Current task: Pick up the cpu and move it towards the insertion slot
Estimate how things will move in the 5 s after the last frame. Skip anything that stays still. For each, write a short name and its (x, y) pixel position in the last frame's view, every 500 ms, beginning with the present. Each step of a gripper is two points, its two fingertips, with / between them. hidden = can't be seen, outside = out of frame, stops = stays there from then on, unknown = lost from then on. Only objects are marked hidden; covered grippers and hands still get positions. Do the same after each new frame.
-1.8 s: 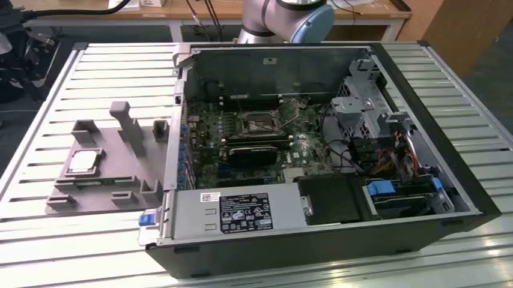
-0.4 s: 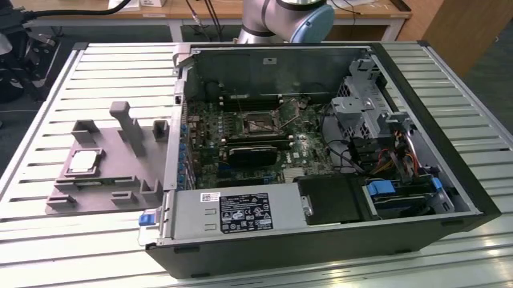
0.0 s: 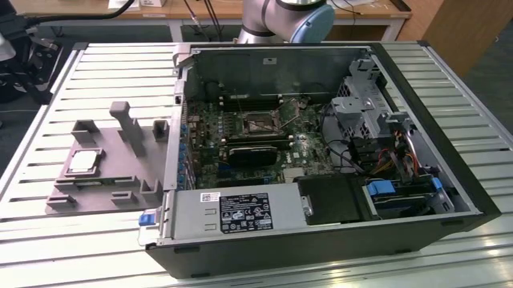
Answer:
black two-finger gripper: (42, 102)/(47, 102) (44, 106)/(50, 106) (45, 111)/(51, 111) (46, 115)/(52, 115) (48, 119)/(53, 119) (49, 123)/(55, 123) (51, 126)/(57, 126) (53, 130)/(59, 130) (55, 133)/(61, 133) (57, 137)/(63, 137) (59, 142)/(65, 142)

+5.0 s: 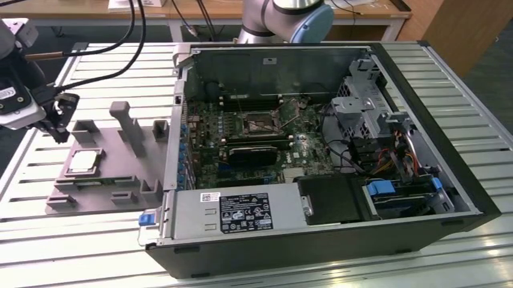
black two-finger gripper: (59, 142)/(65, 142) (61, 145)/(67, 145) (63, 148)/(69, 148) (66, 151)/(71, 151) (68, 153)/(74, 153) (71, 156)/(76, 156) (74, 158)/(79, 158) (76, 160)/(81, 160) stops

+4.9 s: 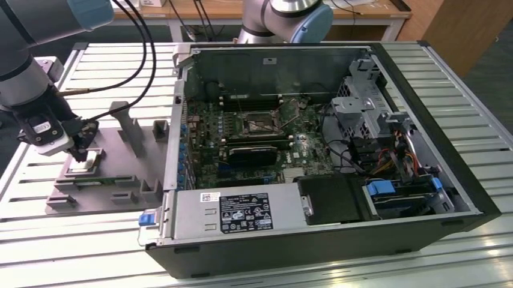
black two-finger gripper: (78, 161)/(83, 161) (73, 161)/(89, 160) (68, 160)/(94, 159) (64, 160)/(98, 158) (65, 161)/(98, 159) (65, 163)/(99, 160) stops

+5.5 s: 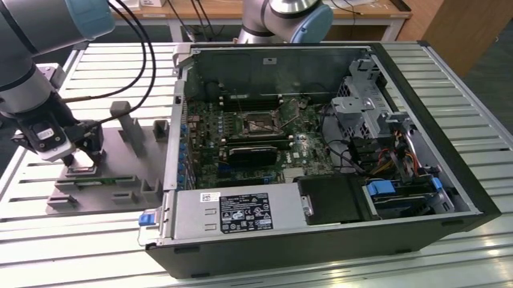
silver square CPU: (83, 160) (80, 157) (78, 154) (75, 150) (73, 147) (70, 144) (67, 140) (63, 136) (59, 130) (54, 124) (48, 118)
black two-finger gripper: (68, 163)/(97, 162) (66, 160)/(95, 159) (63, 158)/(93, 156) (61, 155)/(90, 153) (59, 152)/(88, 150) (55, 148)/(85, 146) (52, 145)/(83, 142) (48, 140)/(79, 138) (43, 134)/(75, 132) (38, 128)/(71, 126) (32, 122)/(66, 119)

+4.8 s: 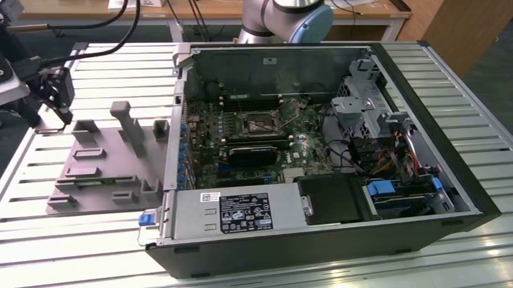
silver square CPU: (50, 121) (45, 114) (39, 106) (34, 99) (30, 94) (27, 90) (23, 86) (27, 83) (41, 82) (55, 82) (70, 81)
black two-finger gripper: (34, 125)/(68, 122) (28, 117)/(63, 115) (22, 109)/(58, 107) (16, 102)/(52, 100) (11, 97)/(49, 95) (8, 93)/(46, 91) (4, 89)/(43, 87) (7, 86)/(47, 84) (21, 85)/(61, 82) (36, 84)/(75, 82) (52, 84)/(89, 81)

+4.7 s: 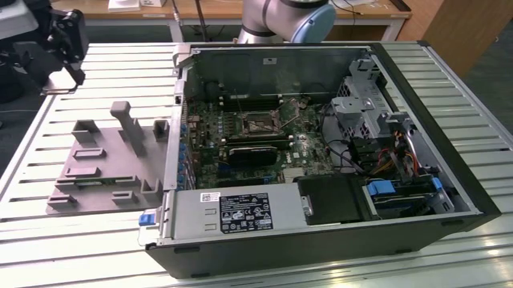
silver square CPU: (61, 82) (76, 81) (92, 81) (108, 80) (124, 80) (139, 79) (155, 79) (171, 78) (186, 78) (201, 77) (213, 77)
black two-finger gripper: (42, 84)/(80, 82) (59, 84)/(96, 81) (75, 83)/(111, 81) (91, 83)/(127, 80) (107, 83)/(142, 80) (123, 82)/(158, 80) (138, 82)/(173, 80) (154, 81)/(189, 79) (169, 81)/(203, 78) (184, 80)/(218, 78) (196, 80)/(230, 78)

